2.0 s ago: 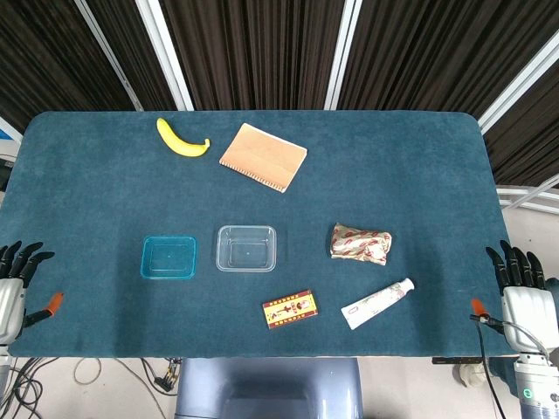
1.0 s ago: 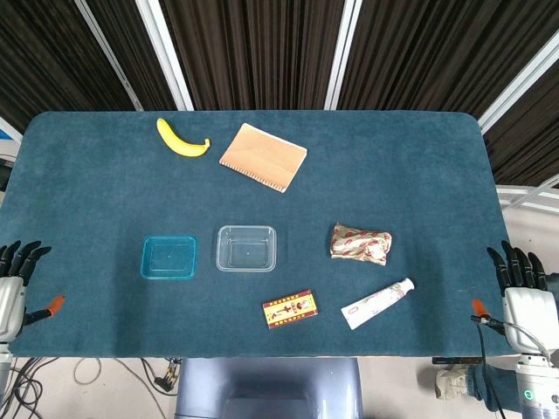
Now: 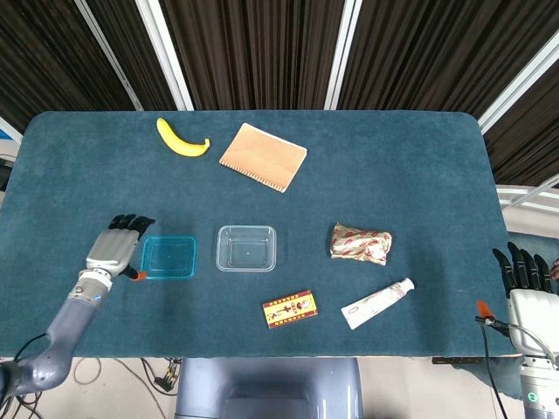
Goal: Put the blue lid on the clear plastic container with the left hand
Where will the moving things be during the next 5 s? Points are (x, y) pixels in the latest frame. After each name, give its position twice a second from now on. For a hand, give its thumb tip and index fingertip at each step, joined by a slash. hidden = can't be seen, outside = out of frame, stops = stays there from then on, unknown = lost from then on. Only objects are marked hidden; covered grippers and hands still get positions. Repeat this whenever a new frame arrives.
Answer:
blue plastic lid: (169, 258) (169, 258) (169, 258) (169, 258) (169, 258) (169, 258) (169, 258) (169, 258) (170, 255) (175, 242) (200, 228)
left robot hand: (145, 274)/(155, 221) (157, 285)/(170, 232) (158, 285)/(171, 233) (161, 284)/(175, 233) (162, 282)/(177, 232) (162, 283)/(178, 233) (163, 284)/(179, 234) (164, 284)/(180, 235) (164, 281)/(180, 233) (169, 269)/(182, 219) (194, 256)/(209, 201)
right robot hand: (480, 301)/(493, 250) (481, 301)/(496, 249) (481, 301)/(497, 250) (482, 301)/(498, 250) (483, 301)/(500, 250) (483, 301)/(500, 250) (484, 301)/(502, 249) stops

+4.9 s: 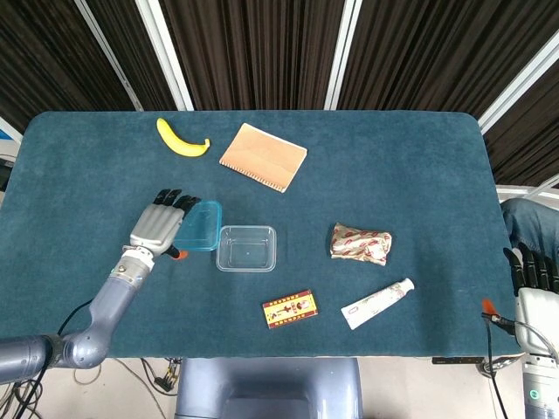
blue plastic lid: (192, 225) (233, 238) (252, 244) (248, 244) (246, 245) stops
left robot hand: (186, 254)/(200, 199) (225, 266)/(243, 210) (244, 273)/(262, 216) (244, 272)/(258, 216) (242, 273)/(256, 217) stops

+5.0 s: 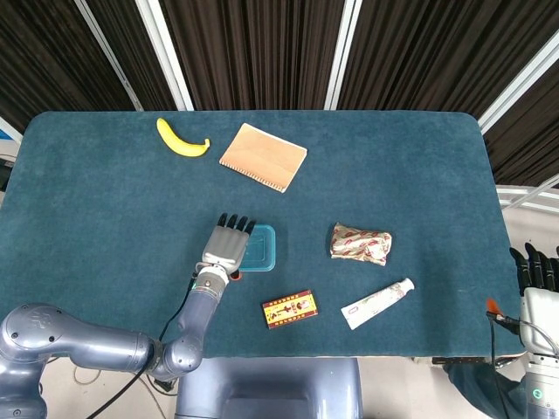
left robot hand: (240, 277)/(254, 221) (240, 276)/(259, 219) (248, 245)/(258, 213) (249, 226)/(252, 210) (249, 221)/(253, 204) (259, 226)/(264, 208) (265, 230)/(273, 212) (267, 234)/(276, 216) (267, 235)/(275, 218) stops

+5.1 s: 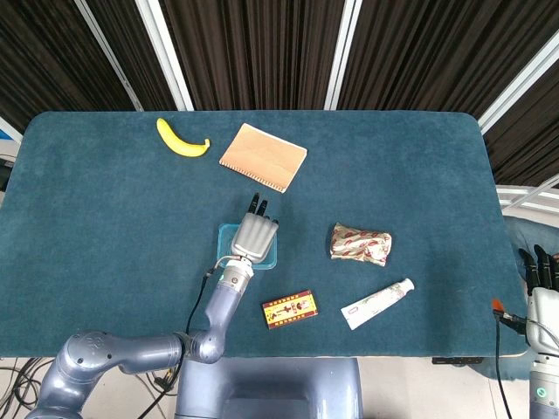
left robot hand: (268, 240)/(277, 223) (267, 233)/(277, 212) (262, 249)/(274, 223) (266, 259)/(278, 237) (269, 266)/(282, 248) (269, 269)/(282, 251) (265, 268)/(278, 251) (264, 269)/(277, 251) (263, 270)/(275, 253) (264, 271)/(276, 254) (259, 268)/(271, 251)

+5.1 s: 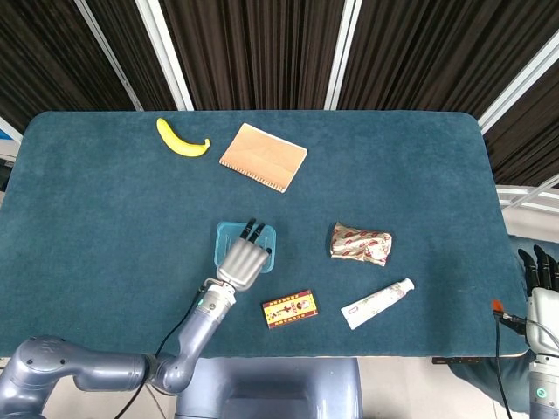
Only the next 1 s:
left robot hand: (259, 267)/(270, 251) (207, 247)/(216, 203) (81, 289)/(68, 241)

